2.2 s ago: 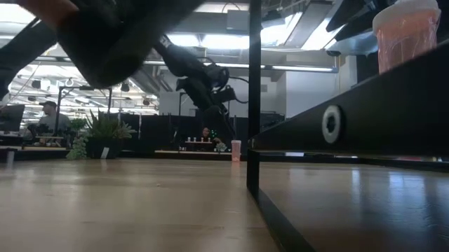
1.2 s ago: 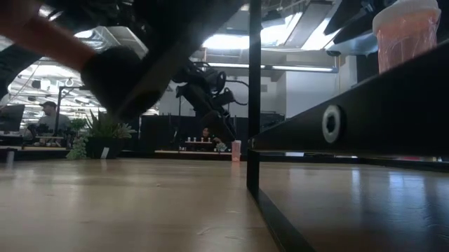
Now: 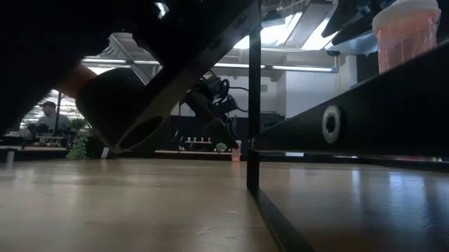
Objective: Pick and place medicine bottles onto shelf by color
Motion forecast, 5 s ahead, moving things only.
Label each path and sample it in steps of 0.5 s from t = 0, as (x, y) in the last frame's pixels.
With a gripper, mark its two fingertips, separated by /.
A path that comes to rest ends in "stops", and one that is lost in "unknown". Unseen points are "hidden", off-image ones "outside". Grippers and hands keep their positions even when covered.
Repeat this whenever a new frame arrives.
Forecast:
pink medicine bottle with white cap: (236, 151) (236, 151) (230, 128) (233, 90) (246, 64) hidden hidden (293, 21) (272, 69) (276, 106) (285, 125)
robot's left gripper: (241, 145)/(239, 147) (240, 147)/(239, 148) (233, 128)/(232, 129) (233, 88)/(232, 87) (258, 38)/(255, 33) outside outside (281, 13)/(282, 6) (266, 67)/(266, 63) (271, 97)/(270, 94) (296, 127)/(297, 126)
robot's right gripper: (325, 26)/(336, 34) (325, 26)/(336, 34) (326, 27)/(336, 36) (327, 28)/(335, 36) (335, 25)/(337, 38) (341, 21)/(338, 36) (347, 18)/(341, 35) (346, 18)/(340, 35) (346, 18)/(340, 35) (344, 19)/(338, 34) (343, 20)/(337, 35)

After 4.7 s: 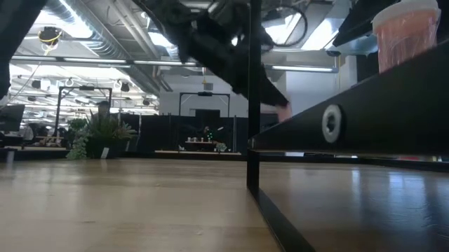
pink medicine bottle with white cap: (285, 118) (286, 131) (286, 144) (287, 154) stops
robot's left gripper: (285, 104)/(285, 102) (294, 141)/(295, 141) (290, 146)/(291, 146) (289, 147)/(290, 147) (288, 148)/(291, 147) (289, 134)/(291, 132) (261, 99)/(263, 95) (231, 55)/(229, 47) (224, 48)/(221, 39) (221, 50)/(218, 41) (216, 55)/(212, 46)
robot's right gripper: (343, 18)/(337, 34) (343, 22)/(337, 36) (343, 22)/(337, 36) (343, 22)/(337, 36) (343, 22)/(337, 36) (343, 21)/(336, 36) (342, 21)/(336, 36) (342, 21)/(336, 36) (339, 18)/(331, 34) (308, 83)/(299, 89) (294, 117)/(289, 122)

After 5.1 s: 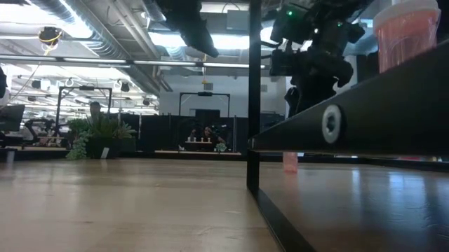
pink medicine bottle with white cap: (290, 156) (290, 156) (290, 156) (294, 150) (305, 103) (318, 76) (333, 80) (343, 84) (342, 86) stops
robot's left gripper: (216, 55)/(212, 46) (216, 55)/(212, 46) (216, 55)/(212, 47) (216, 55)/(212, 47) (211, 59)/(207, 51) (211, 52)/(205, 42) (211, 45)/(203, 33) (211, 41)/(203, 29) (204, 26)/(190, 8) stops
robot's right gripper: (296, 120)/(290, 125) (292, 140)/(286, 143) (290, 142)/(287, 143) (295, 136)/(291, 138) (293, 72)/(286, 80) (326, 42)/(312, 57) (340, 44)/(321, 63) (348, 54)/(329, 71) (348, 54)/(329, 72) (352, 51)/(326, 74) (357, 47)/(322, 77)

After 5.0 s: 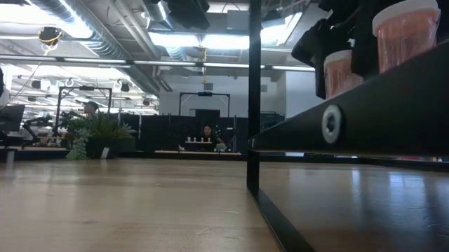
robot's left gripper: (204, 25)/(189, 8) (203, 26)/(188, 9) (191, 11)/outside outside outside outside outside outside outside (86, 26)/(86, 26) (97, 41)/(96, 40)
robot's right gripper: (357, 47)/(322, 77) (372, 26)/(333, 62) outside outside/(369, 8) outside outside outside outside outside (417, 8)/(417, 8) (429, 14)/(426, 15)

